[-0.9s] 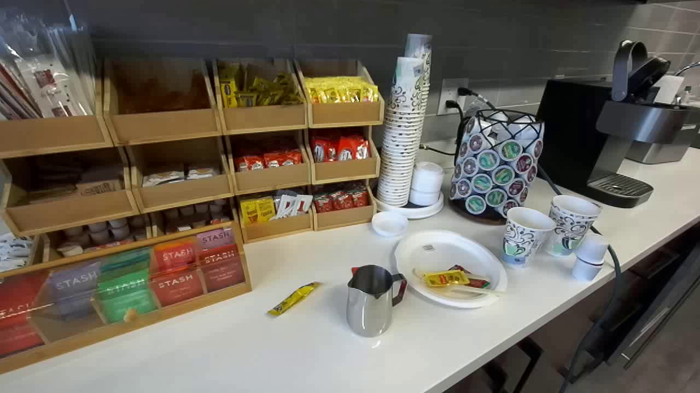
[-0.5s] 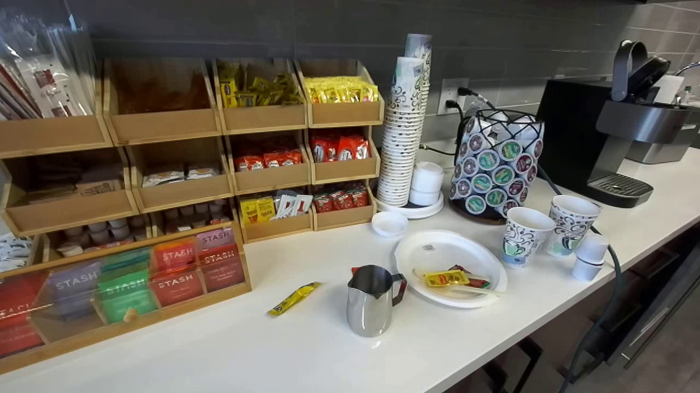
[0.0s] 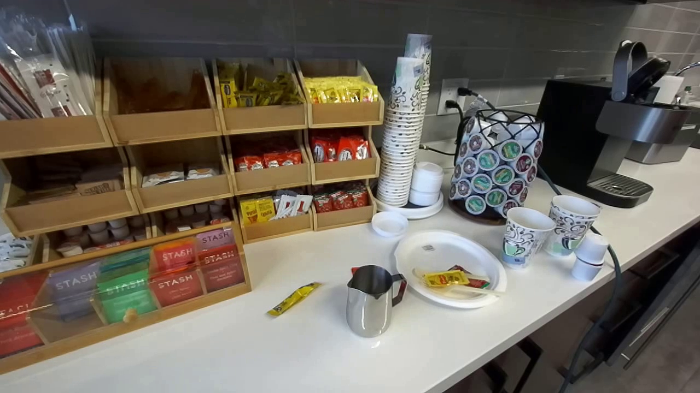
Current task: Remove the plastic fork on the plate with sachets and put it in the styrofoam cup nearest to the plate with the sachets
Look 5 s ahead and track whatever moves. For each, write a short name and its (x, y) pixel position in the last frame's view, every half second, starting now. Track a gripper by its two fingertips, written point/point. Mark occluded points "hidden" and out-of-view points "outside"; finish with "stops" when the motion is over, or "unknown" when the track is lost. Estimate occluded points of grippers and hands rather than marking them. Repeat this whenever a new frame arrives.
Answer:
white plastic fork: (458, 286) (458, 286) (458, 286) (458, 286) (458, 286) (458, 286) (458, 286) (458, 286) (458, 287) (465, 273) (510, 238)
gripper: outside (666, 84)/(665, 105) (665, 81)/(664, 102) (580, 124)/(590, 151) (514, 222)/(525, 256) (504, 237)/(513, 270) (484, 267)/(490, 300) (488, 286)/(489, 303) (486, 295)/(486, 300) (496, 283)/(497, 287) (527, 253)/(527, 257)

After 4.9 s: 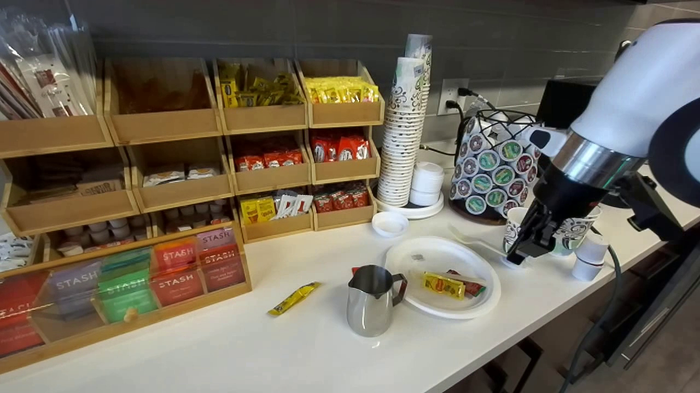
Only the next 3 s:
white plastic fork: (483, 245) (582, 220) (596, 196) (592, 179) (569, 181) (557, 194) (545, 207)
gripper: (511, 257)/(511, 261) (607, 227)/(607, 232) (670, 169)/(670, 175) (649, 170)/(650, 177) (609, 168)/(613, 173) (593, 190)/(597, 194) (580, 181)/(585, 186)

